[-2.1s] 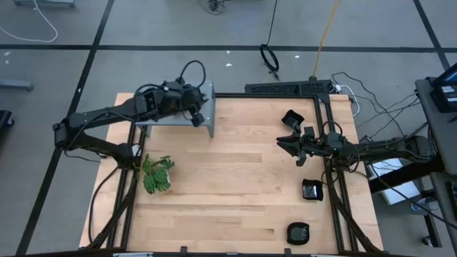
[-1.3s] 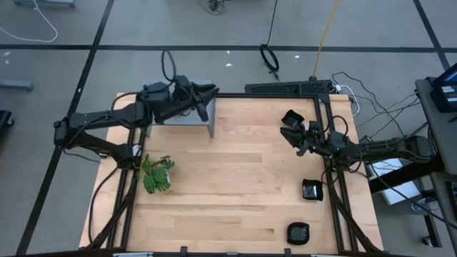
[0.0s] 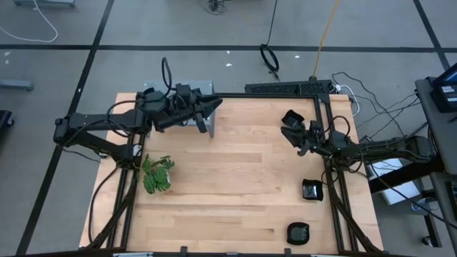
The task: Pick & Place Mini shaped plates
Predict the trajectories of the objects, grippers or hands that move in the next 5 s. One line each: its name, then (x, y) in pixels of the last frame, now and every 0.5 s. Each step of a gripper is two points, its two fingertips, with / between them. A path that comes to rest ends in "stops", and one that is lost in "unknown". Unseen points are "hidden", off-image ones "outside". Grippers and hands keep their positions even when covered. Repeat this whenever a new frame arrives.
black wavy square mini plate: (293, 119) (293, 119) hidden hidden hidden hidden (236, 160) (226, 158) (214, 156) stops
robot's left gripper: (221, 96)/(222, 99) (221, 95)/(222, 99) (221, 95)/(222, 99) (221, 95)/(222, 99) (221, 95)/(222, 99) (221, 95)/(222, 99) (221, 95)/(222, 99) (220, 95)/(222, 98) (223, 102)/(224, 106) (223, 104)/(224, 107) (223, 107)/(225, 110)
robot's right gripper: (283, 129)/(282, 128) (279, 129)/(280, 126) (282, 121)/(289, 117) (280, 125)/(287, 122) (282, 126)/(288, 121) (279, 130)/(279, 130) (246, 155)/(246, 155) (221, 171)/(221, 171) (211, 162)/(211, 162) (216, 165)/(217, 159) (257, 167)/(261, 162)

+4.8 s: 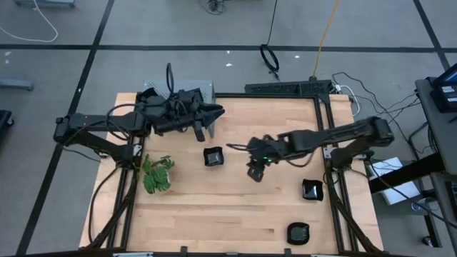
black square mini plate: (313, 190) hidden hidden hidden hidden hidden (260, 177) (233, 171) (211, 178) stops
robot's left gripper: (223, 106)/(225, 110) (224, 108)/(225, 111) (224, 111)/(225, 115) (224, 111)/(225, 115) (223, 111)/(225, 115) (223, 111)/(225, 115) (224, 111)/(225, 115) (226, 130)/(226, 134) (225, 141)/(225, 145) (224, 146)/(224, 150) (224, 150)/(223, 154)
robot's right gripper: (246, 165)/(248, 159) (279, 186)/(284, 183) (302, 187)/(308, 186) (302, 188)/(308, 187) (304, 187)/(310, 185) (297, 193)/(297, 193) (254, 184)/(254, 184) (228, 176)/(228, 176) (207, 185)/(207, 185) (205, 187)/(205, 182) (236, 190)/(236, 182)

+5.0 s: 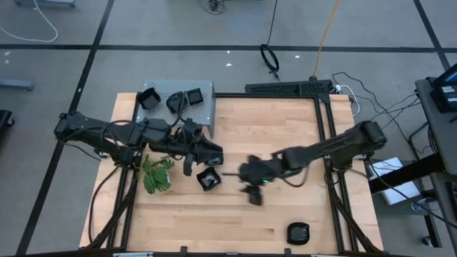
black rounded mini plate: (298, 233) (298, 233) (298, 233) (298, 233) (298, 236) (280, 224) (257, 208) (236, 195) (217, 201) stops
robot's right gripper: (236, 190)/(236, 182) (287, 227)/(286, 219) (296, 230)/(295, 222) (298, 232)/(295, 224) (299, 232)/(298, 228) (293, 235)/(293, 235) (273, 221)/(273, 221) (241, 185)/(241, 185) (218, 193)/(218, 193) (215, 191)/(216, 188) (236, 178)/(235, 171)

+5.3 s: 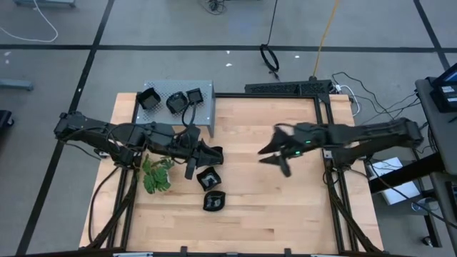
black square mini plate: (209, 179) (209, 179) (209, 179) (209, 179) (209, 179) (209, 179) (209, 179) (209, 179) (209, 178) (208, 163) (207, 146)
robot's left gripper: (221, 156)/(221, 160) (221, 155)/(221, 159) (222, 147)/(222, 152) (222, 144)/(222, 148) (222, 145)/(222, 149) (214, 184)/(213, 189) (204, 196)/(202, 201) (204, 196)/(201, 199) (208, 184)/(202, 190) (206, 181)/(204, 183) (209, 184)/(209, 184)
robot's right gripper: (258, 161)/(257, 154) (288, 148)/(287, 142) (291, 147)/(291, 142) stops

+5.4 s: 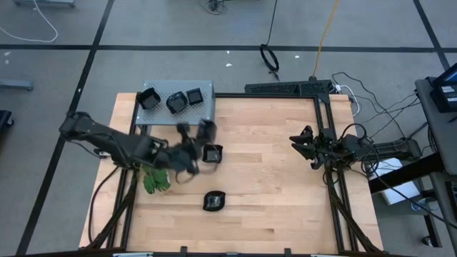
black wavy square mini plate: (212, 153) (212, 153) (212, 153) (212, 153) (212, 153) (212, 153) (212, 153) (212, 153) (212, 153) (212, 153) (198, 141)
black square mini plate: (206, 131) hidden hidden hidden hidden hidden (147, 99) (147, 99) (147, 99) (147, 99) hidden
robot's left gripper: (209, 145)/(209, 145) (176, 101)/(177, 101) (157, 98)/(157, 98) (150, 101)/(150, 101) (151, 97)/(156, 101) (188, 109)/(190, 115) (200, 128)/(201, 135) (205, 141)/(205, 148) (208, 158)/(207, 165) (211, 160)/(211, 167) (218, 168)/(218, 168)

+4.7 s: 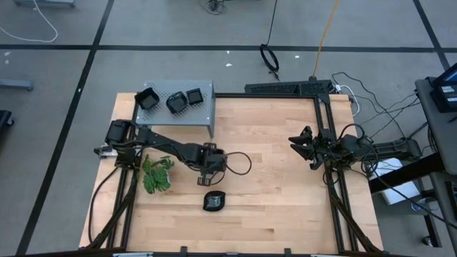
black wavy square mini plate: (212, 153) (188, 133) (164, 114) (141, 94) (141, 89) hidden hidden hidden hidden hidden (147, 99)
robot's left gripper: (213, 165)/(212, 167) (231, 163)/(231, 163) (220, 116)/(220, 116) (166, 106)/(166, 106) (146, 101)/(146, 101) (145, 102)/(146, 102) (146, 103)/(147, 104) (145, 101)/(151, 106) (167, 101)/(171, 108) (192, 124)/(194, 131) (211, 163)/(212, 171)

